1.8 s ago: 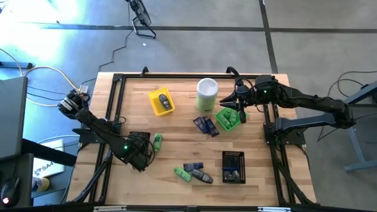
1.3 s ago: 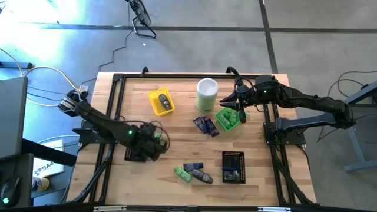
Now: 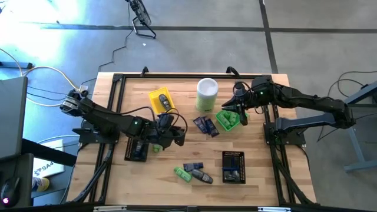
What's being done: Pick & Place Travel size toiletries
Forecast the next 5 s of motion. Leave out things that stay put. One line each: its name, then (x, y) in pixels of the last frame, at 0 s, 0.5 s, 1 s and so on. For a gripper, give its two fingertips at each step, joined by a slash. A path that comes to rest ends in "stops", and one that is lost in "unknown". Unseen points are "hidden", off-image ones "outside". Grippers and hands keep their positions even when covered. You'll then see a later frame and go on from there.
robot's left gripper: (181, 128)/(184, 129) (181, 117)/(184, 121) (183, 107)/(185, 111) (189, 98)/(191, 101) (185, 94)/(187, 97) (177, 104)/(179, 108) (169, 114)/(171, 118) stops
robot's right gripper: (221, 108)/(221, 106) (213, 106)/(213, 105) (208, 112)/(209, 111) (209, 105)/(210, 104) (209, 109)/(210, 107) (208, 118)/(208, 116) (200, 132)/(200, 130) (204, 158)/(204, 156) (207, 172)/(207, 170) (209, 176)/(209, 174) (205, 172)/(205, 169)

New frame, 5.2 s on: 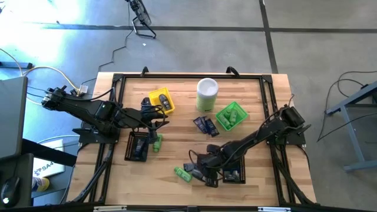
gray roll-on deodorant bottle: (202, 176) hidden hidden hidden hidden (196, 163) (191, 138) (187, 118) (188, 116) stops
robot's left gripper: (168, 117)/(169, 121) (168, 117)/(169, 121) (167, 118)/(168, 122) (167, 118)/(168, 122) (167, 118)/(168, 122) (167, 118)/(168, 122) (168, 118)/(169, 122) (178, 112)/(178, 117) (181, 106)/(182, 112) (184, 109)/(181, 123) (187, 107)/(184, 122)
robot's right gripper: (205, 175)/(206, 167) (203, 179)/(206, 166) (201, 185)/(204, 171) (201, 181)/(203, 172) (202, 184)/(204, 175) (196, 171)/(198, 163) (188, 141)/(191, 133) (186, 125)/(188, 116) (186, 123)/(188, 114) (186, 122)/(188, 112) (187, 119)/(189, 109)

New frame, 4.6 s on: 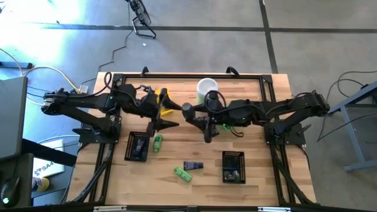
gray roll-on deodorant bottle: (188, 112) (186, 114) (182, 118) (182, 116) (182, 115) (182, 113) (181, 116) (169, 143) (156, 165) (153, 168) (153, 168)
robot's left gripper: (184, 109)/(180, 124) (187, 108)/(184, 122) (190, 109)/(187, 123) (190, 109)/(187, 123) (190, 109)/(188, 121) (190, 109)/(188, 121) (190, 109)/(188, 121) (190, 112)/(187, 123) (173, 107)/(171, 118) (164, 124)/(161, 132) (158, 140)/(156, 149)
robot's right gripper: (187, 120)/(189, 110) (187, 120)/(189, 109) (180, 125)/(182, 115) (180, 122)/(182, 112) (180, 121)/(182, 112) (180, 122)/(182, 112) (180, 122)/(182, 112) (180, 128)/(183, 111) (186, 130)/(188, 117) (186, 129)/(188, 119) (190, 129)/(191, 121)

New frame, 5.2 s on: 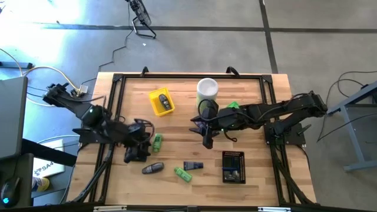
robot's left gripper: (151, 145)/(151, 154) (151, 157)/(151, 167) (151, 160)/(152, 170) (155, 164)/(157, 174) (156, 164)/(157, 174) (155, 164)/(157, 174) (155, 166)/(157, 176) (155, 167)/(156, 175) (155, 167)/(156, 176) (155, 167)/(157, 176) (162, 159)/(165, 167)
robot's right gripper: (190, 129)/(191, 121) (190, 132)/(191, 125) (194, 139)/(195, 133) (195, 141)/(195, 136) (195, 143)/(195, 137) (197, 146)/(196, 141) (197, 147)/(196, 142) (197, 147)/(196, 141) (197, 147)/(196, 142) (197, 147)/(196, 142) (206, 146)/(204, 140)

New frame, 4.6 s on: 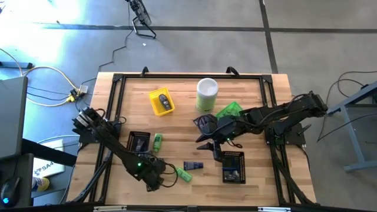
robot's left gripper: (155, 168)/(157, 176) (165, 155)/(169, 163) (175, 123)/(180, 129) (164, 97)/(170, 102) (159, 95)/(165, 98) (159, 95)/(166, 98) (160, 95)/(166, 98) (159, 94)/(167, 98) (166, 90)/(173, 94) (178, 91)/(182, 94) (183, 104)/(183, 104)
robot's right gripper: (198, 149)/(197, 143) (209, 144)/(207, 138) (216, 139)/(214, 133) (214, 131)/(213, 124) (212, 124)/(212, 118) (211, 120)/(211, 114) stops

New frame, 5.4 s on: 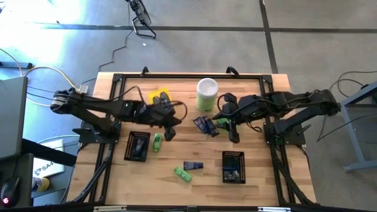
robot's left gripper: (181, 121)/(181, 121) (179, 131)/(179, 131) (169, 131)/(169, 131) (163, 135)/(163, 135) stops
robot's right gripper: (212, 126)/(212, 120) (212, 137)/(211, 131) (202, 141)/(202, 136) (196, 159)/(196, 154) (198, 169)/(199, 159) (199, 167)/(201, 156) (198, 169)/(200, 158) (198, 172)/(200, 162) (199, 172)/(200, 163) (199, 171)/(200, 164) (199, 171)/(200, 166)

